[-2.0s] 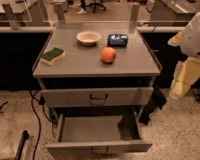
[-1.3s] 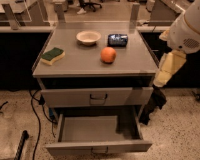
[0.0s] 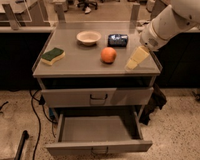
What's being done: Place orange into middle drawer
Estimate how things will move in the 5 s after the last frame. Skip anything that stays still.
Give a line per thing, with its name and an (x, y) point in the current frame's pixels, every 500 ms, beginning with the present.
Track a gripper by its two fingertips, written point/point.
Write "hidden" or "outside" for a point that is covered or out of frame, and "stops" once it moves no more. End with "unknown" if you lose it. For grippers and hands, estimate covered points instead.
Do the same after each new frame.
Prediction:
robot gripper with yellow fingers: (128, 69)/(140, 35) (127, 68)/(140, 37) (125, 68)/(141, 38) (122, 66)/(138, 39) (116, 63)/(133, 39) (111, 63)/(126, 40) (105, 63)/(120, 42) (103, 64)/(117, 43) (102, 63)/(114, 45) (103, 60)/(110, 48) (103, 60)/(110, 48)

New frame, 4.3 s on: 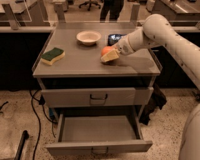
orange: (109, 54) (109, 54) (110, 54) (111, 54) (112, 54) (115, 54) (121, 56) (126, 69) (125, 80) (123, 89) (122, 102)
robot gripper with yellow fingers: (102, 60)/(110, 48) (103, 60)/(110, 48) (104, 60)/(111, 47) (106, 61)/(113, 47) (107, 62)/(114, 47) (109, 63)/(117, 46) (115, 66)/(123, 47) (120, 80)/(126, 60) (119, 90)/(125, 70) (118, 99)/(123, 80) (117, 112)/(121, 93)

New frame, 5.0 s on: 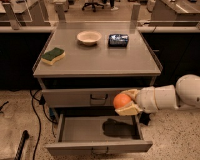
orange: (122, 102) (119, 116) (119, 121) (119, 123) (117, 125) (115, 126) (112, 126) (107, 126) (104, 126) stops
robot gripper with yellow fingers: (117, 112)/(121, 93) (114, 125)/(118, 107) (114, 130)/(117, 113) (114, 131)/(117, 115) (113, 133)/(116, 117) (111, 134)/(114, 118) (109, 133)/(111, 119) (104, 133)/(107, 119) (101, 133)/(103, 119) stops

